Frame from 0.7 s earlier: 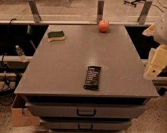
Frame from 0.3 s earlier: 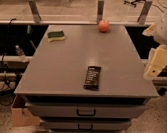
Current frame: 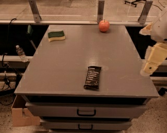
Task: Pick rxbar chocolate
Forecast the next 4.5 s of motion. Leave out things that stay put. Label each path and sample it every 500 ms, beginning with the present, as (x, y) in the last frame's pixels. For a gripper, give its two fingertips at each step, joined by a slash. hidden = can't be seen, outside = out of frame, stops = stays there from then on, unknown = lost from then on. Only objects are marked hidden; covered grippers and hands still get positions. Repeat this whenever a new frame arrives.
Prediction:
black RXBAR chocolate bar: (92, 78) (92, 78) (92, 78) (92, 78) (92, 78) (90, 77) (89, 76) (90, 71) (93, 58) (94, 50)
robot gripper: (140, 32)/(144, 75) (119, 41)/(125, 79) (105, 49)/(113, 83) (97, 57)/(103, 88) (88, 65)/(94, 92) (83, 68)/(87, 87) (83, 68)/(86, 85) (84, 65)/(86, 79) (87, 57)/(88, 62) (89, 48)/(90, 52)

